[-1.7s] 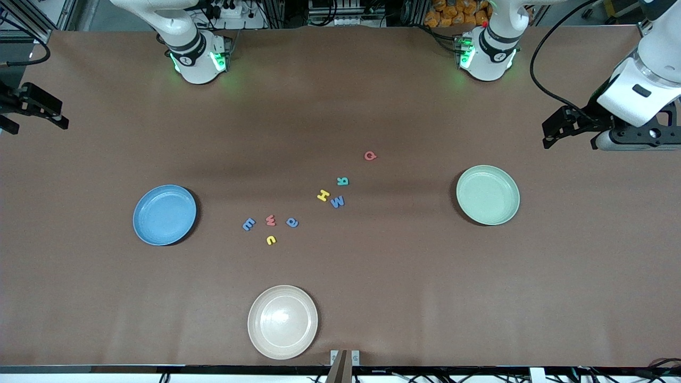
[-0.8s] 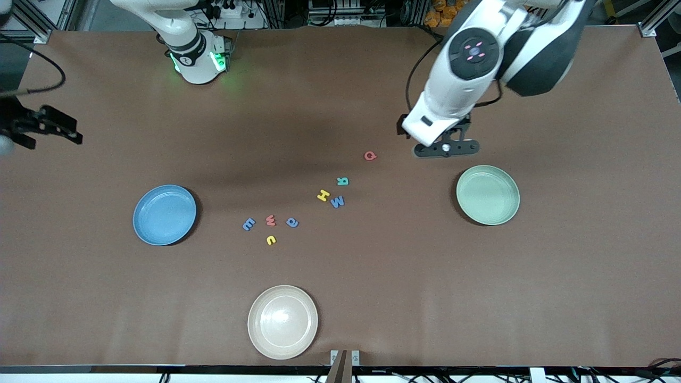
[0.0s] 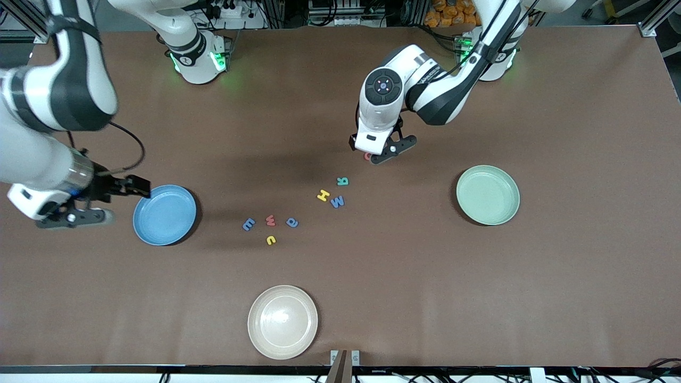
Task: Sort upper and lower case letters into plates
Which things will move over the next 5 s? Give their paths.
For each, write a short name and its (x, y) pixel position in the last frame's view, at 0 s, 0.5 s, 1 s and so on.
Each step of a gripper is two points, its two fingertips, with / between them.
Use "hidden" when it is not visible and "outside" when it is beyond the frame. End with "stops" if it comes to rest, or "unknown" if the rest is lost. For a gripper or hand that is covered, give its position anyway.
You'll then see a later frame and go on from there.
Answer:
robot's left gripper: (360, 147)/(386, 134) (357, 151)/(380, 136) (362, 158)/(383, 143) (357, 164)/(377, 149) (360, 166)/(379, 152) (360, 166)/(374, 155) (361, 165)/(371, 158) (361, 165)/(369, 159) (367, 171)/(375, 165) (397, 180)/(406, 175) (453, 186)/(464, 182)
robot's right gripper: (114, 200)/(151, 196) (179, 225)/(212, 224) (214, 229)/(243, 230) (224, 228)/(250, 234) (233, 222)/(258, 229) (234, 222)/(256, 228) (241, 224)/(249, 227) (240, 224)/(248, 227) (209, 230)/(218, 231) (162, 230)/(171, 230) (148, 224)/(164, 224)

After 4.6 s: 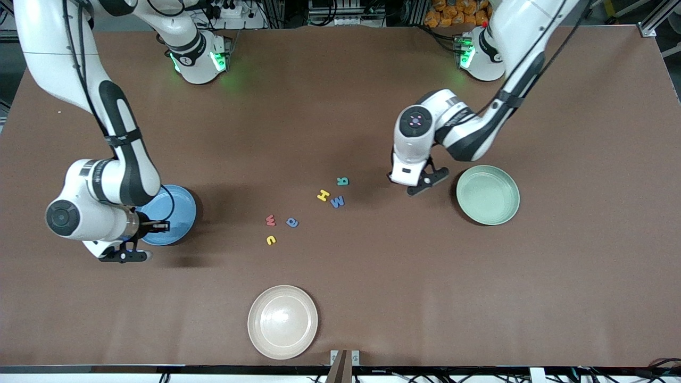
robot's left gripper: (403, 181)/(412, 176) (460, 187)/(471, 183) (483, 189)/(494, 186) (476, 189)/(495, 184) (459, 190)/(486, 181) (417, 188)/(442, 175) (396, 187)/(419, 172) (365, 180)/(389, 165) (343, 172)/(368, 163) (325, 177)/(350, 170) (329, 185)/(356, 181)
robot's right gripper: (159, 229)/(168, 229) (147, 225)/(166, 223) (165, 225)/(194, 223) (199, 228)/(227, 223) (242, 228)/(270, 220) (252, 226)/(279, 217) (258, 223)/(284, 215) (264, 224)/(284, 218) (269, 224)/(277, 221) (230, 231)/(238, 228) (175, 230)/(183, 228)

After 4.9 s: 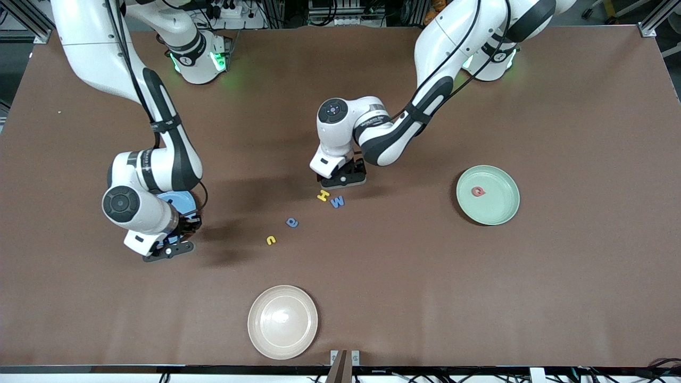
robot's left gripper: (328, 184)/(354, 179) (331, 185)/(355, 181) (334, 185)/(353, 182) (338, 185)/(349, 183) (344, 190)/(354, 188) (373, 193)/(385, 191) (430, 200)/(442, 200) (467, 204)/(479, 205) (486, 200)/(498, 202) (478, 197)/(502, 202) (444, 200)/(473, 201)
robot's right gripper: (184, 233)/(193, 230) (154, 222)/(163, 220) (148, 222)/(172, 215) (168, 227)/(196, 220) (201, 233)/(229, 226) (224, 243)/(253, 236) (241, 245)/(269, 238) (251, 242)/(279, 235) (257, 239)/(284, 232) (261, 240)/(285, 234) (268, 242)/(275, 241)

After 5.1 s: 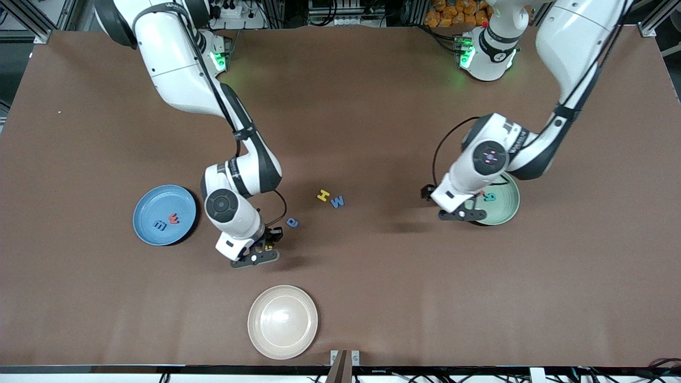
blue letter W: (337, 201) (337, 201) (337, 201) hidden hidden hidden hidden hidden hidden hidden (496, 187)
yellow letter u: (268, 245) (218, 232) (174, 219) (160, 214) hidden hidden (160, 214) stops
robot's left gripper: (427, 199)/(456, 199) (370, 193)/(396, 186) (334, 197)/(357, 185) (328, 206)/(348, 191) (329, 205)/(343, 195) (330, 204)/(341, 197) (340, 206)/(350, 198) (353, 206)/(364, 199) (403, 205)/(415, 201) (467, 201)/(481, 199) (492, 187)/(505, 187)
robot's right gripper: (263, 245)/(271, 244) (213, 243)/(222, 241) (169, 217)/(177, 214) (149, 218)/(168, 210) (151, 222)/(178, 210) (191, 225)/(218, 212) (235, 234)/(261, 219) (258, 231)/(282, 215) (269, 231)/(292, 214) (280, 231)/(302, 215) (280, 231)/(303, 216)

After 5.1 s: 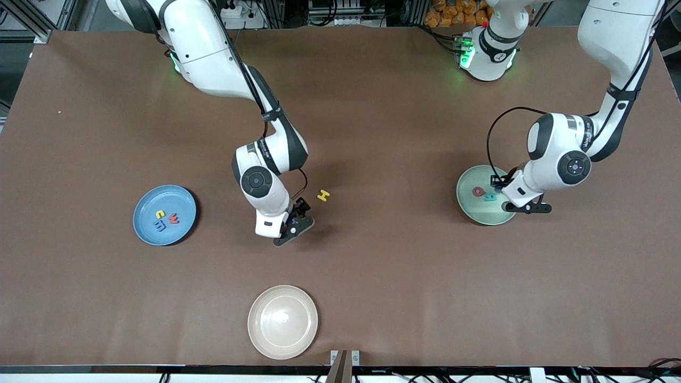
robot's left gripper: (494, 185)/(506, 186) (481, 182)/(506, 184) (427, 190)/(454, 184) (369, 197)/(391, 182) (333, 203)/(347, 180) (321, 200)/(333, 178) (318, 199)/(328, 180) (318, 196)/(324, 187) (319, 198)/(324, 189) (341, 206)/(346, 198) (386, 205)/(393, 198)
robot's right gripper: (280, 231)/(303, 216) (281, 229)/(301, 216) (288, 227)/(295, 222) (240, 243)/(248, 239) (180, 243)/(188, 239) (161, 228)/(169, 224) (161, 220)/(169, 216) stops

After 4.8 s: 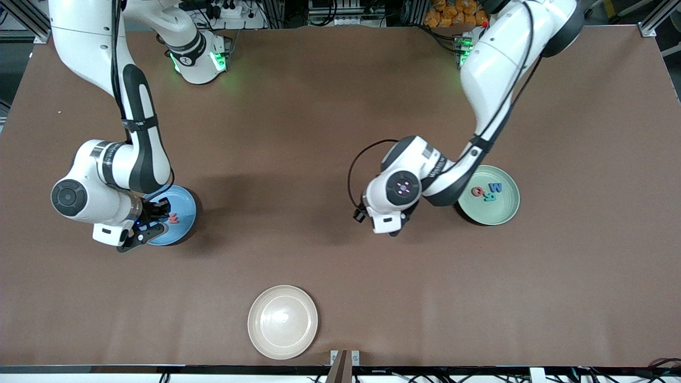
robot's left gripper: (360, 208)/(366, 199) (418, 204)/(426, 197) (472, 197)/(481, 192) (474, 185)/(482, 181) (463, 181)/(472, 177) (457, 186)/(480, 175) (487, 201)/(518, 198) (545, 219)/(584, 224) (581, 206)/(627, 210) (587, 185)/(636, 188) (595, 163)/(646, 164)
robot's right gripper: (159, 219)/(167, 215) (158, 211)/(169, 206) (141, 213)/(167, 201) (115, 224)/(145, 213) (113, 230)/(145, 219) (78, 220)/(114, 210) (51, 185)/(90, 173) (31, 147)/(75, 139) (26, 144)/(72, 136) stops

